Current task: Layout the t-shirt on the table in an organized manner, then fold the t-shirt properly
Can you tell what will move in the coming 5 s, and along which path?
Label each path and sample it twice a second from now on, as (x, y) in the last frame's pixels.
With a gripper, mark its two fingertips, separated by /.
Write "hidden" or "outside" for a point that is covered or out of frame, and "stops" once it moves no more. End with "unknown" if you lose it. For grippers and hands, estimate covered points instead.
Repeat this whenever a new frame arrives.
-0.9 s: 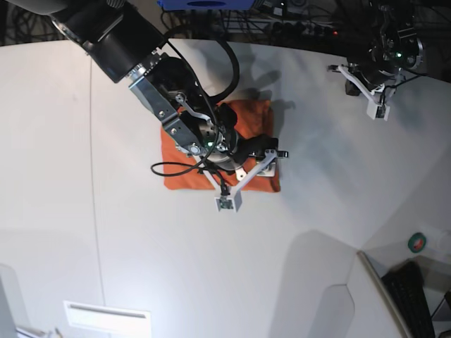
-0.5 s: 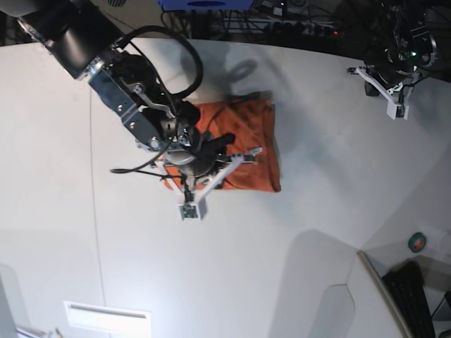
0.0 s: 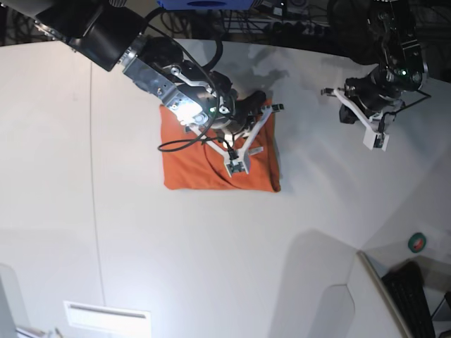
orange t-shirt: (220, 146) (220, 146) (222, 142) (225, 139) (204, 135) (192, 128) (180, 128) (179, 132) (182, 133) stops
robot's left gripper: (342, 119)/(342, 119) (310, 147)/(275, 142) (259, 156)/(227, 155) (250, 153)/(246, 150) (216, 160)/(216, 155) (185, 162)/(186, 157) (173, 162)/(174, 157) (169, 176)/(175, 149) (153, 218)/(161, 176) (204, 144)/(204, 144) (214, 95)/(214, 94)
robot's right gripper: (249, 137)/(248, 137) (182, 175)/(182, 175) (167, 157)/(167, 157) (97, 152)/(97, 152) (84, 139)/(84, 139) (93, 128)/(93, 128) (91, 125)/(90, 125) (90, 129)/(90, 129) (92, 128)/(91, 127) (143, 114)/(143, 114) (152, 100)/(152, 100)

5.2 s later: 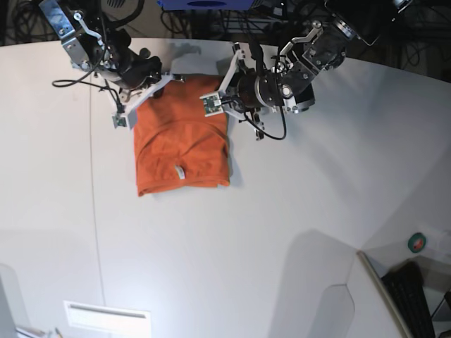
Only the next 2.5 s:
robot's left gripper: (218, 97)/(218, 97) (274, 101)/(274, 101) (314, 16)/(314, 15) outside outside outside
robot's right gripper: (157, 98)/(156, 98) (105, 85)/(105, 85) outside outside outside outside

